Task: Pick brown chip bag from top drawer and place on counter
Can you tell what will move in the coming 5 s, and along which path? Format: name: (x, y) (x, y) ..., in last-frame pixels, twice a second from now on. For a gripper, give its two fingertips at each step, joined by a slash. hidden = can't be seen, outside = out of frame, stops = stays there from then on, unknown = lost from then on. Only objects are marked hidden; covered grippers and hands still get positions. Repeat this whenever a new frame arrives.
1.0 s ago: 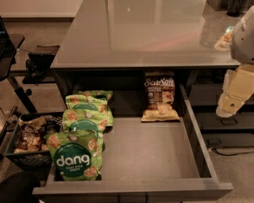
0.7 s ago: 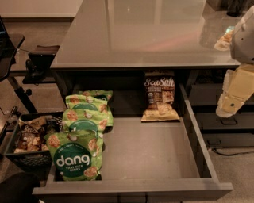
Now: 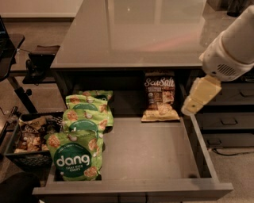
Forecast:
robot gripper: (186, 113)/(186, 103) (178, 109)/(181, 100) (171, 105)/(176, 98) (165, 102)/(172, 96) (160, 102)/(170, 95) (157, 100)/(169, 94) (155, 98)/(168, 92) (153, 98)/(167, 91) (148, 98)/(164, 90) (144, 101)/(163, 91) (143, 102)/(163, 91)

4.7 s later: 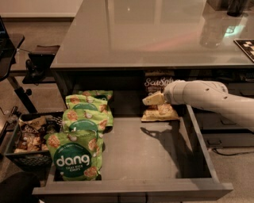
brown chip bag: (160, 96) (160, 96) (160, 96) (160, 96) (160, 96) (159, 95) (159, 95) (160, 95) (160, 95) (166, 98) (171, 99)
robot gripper: (143, 101)/(163, 91) (142, 102)/(163, 91) (141, 103)/(164, 92) (141, 103)/(163, 91) (144, 101)/(163, 92) (148, 99)/(161, 93) (151, 97)/(158, 93) (153, 96)/(157, 94) (155, 97)/(159, 95) (163, 101)/(166, 98) (170, 103)/(173, 100)

